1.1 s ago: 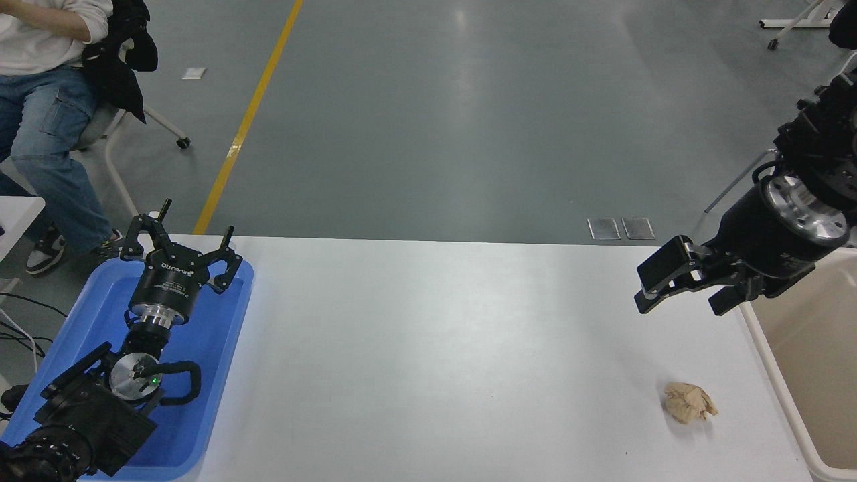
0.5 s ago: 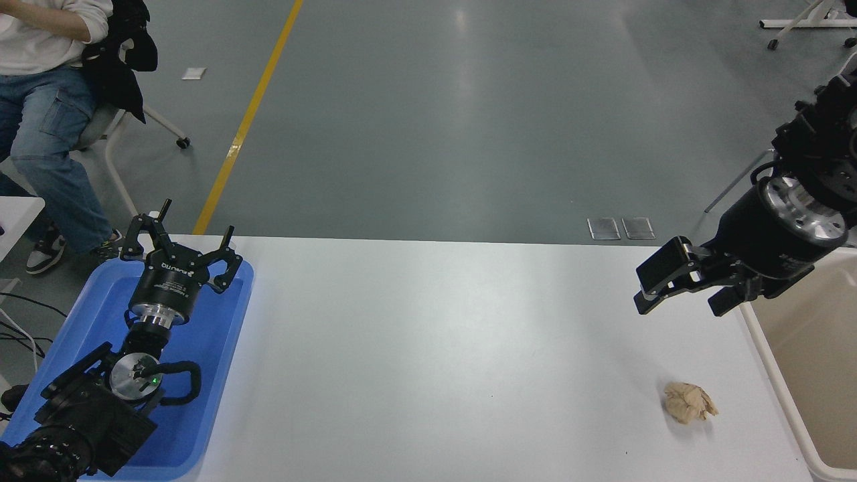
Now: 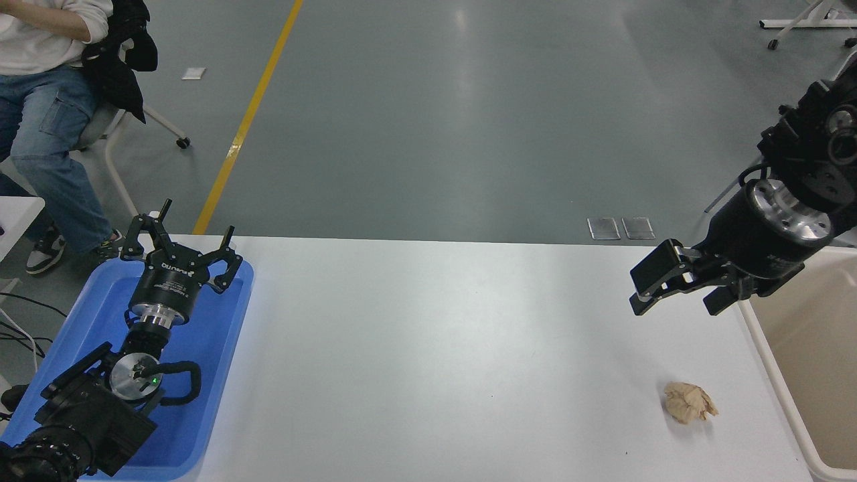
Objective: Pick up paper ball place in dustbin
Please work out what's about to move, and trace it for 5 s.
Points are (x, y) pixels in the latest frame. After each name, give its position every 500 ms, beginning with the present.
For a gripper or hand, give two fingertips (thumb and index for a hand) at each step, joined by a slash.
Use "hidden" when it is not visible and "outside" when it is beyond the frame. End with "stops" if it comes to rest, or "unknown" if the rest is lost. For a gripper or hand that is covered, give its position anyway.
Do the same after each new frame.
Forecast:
crumpled brown paper ball: (690, 403) (690, 403) (690, 403) (690, 403) (690, 403) (690, 403) (690, 403) (690, 403) (684, 401) (687, 391) (710, 348)
human hand on the left: outside outside outside outside outside outside (23, 94)/(39, 94) (33, 86)/(47, 89) (26, 98)/(35, 100) (19, 117)/(25, 122) (13, 125)/(19, 130)
robot's right gripper: (639, 307)/(708, 308) (643, 294)/(710, 296) (655, 275)/(722, 280) (674, 268)/(739, 275) (692, 307)/(752, 304) (693, 356)/(749, 353) (675, 379)/(728, 379) (668, 396)/(721, 397) (667, 399)/(699, 399) (677, 400)/(677, 400) (708, 353)/(708, 353)

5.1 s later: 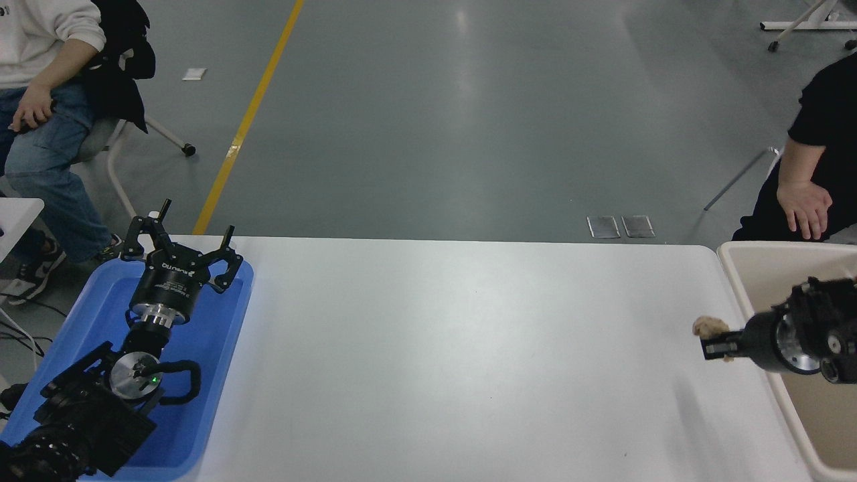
crumpled brown paper ball: (715, 337) (748, 241) (776, 206) (783, 206) (801, 224) hidden hidden hidden hidden hidden hidden
human hand on the right: (829, 214)/(817, 238) outside (828, 216)/(817, 241) (832, 221)/(820, 245) (844, 236)/(834, 252) outside (848, 183)/(845, 193) (847, 170)/(839, 175) (849, 145)/(843, 151) (845, 194)/(838, 216) (835, 217)/(832, 243)
robot's right gripper: (712, 332)/(712, 332) (744, 242)/(744, 242) (772, 212)/(772, 212) (776, 212)/(776, 212) (842, 216)/(842, 216) outside outside (853, 322)/outside (838, 320)/outside (804, 253)/(845, 293) (744, 172)/(726, 217)

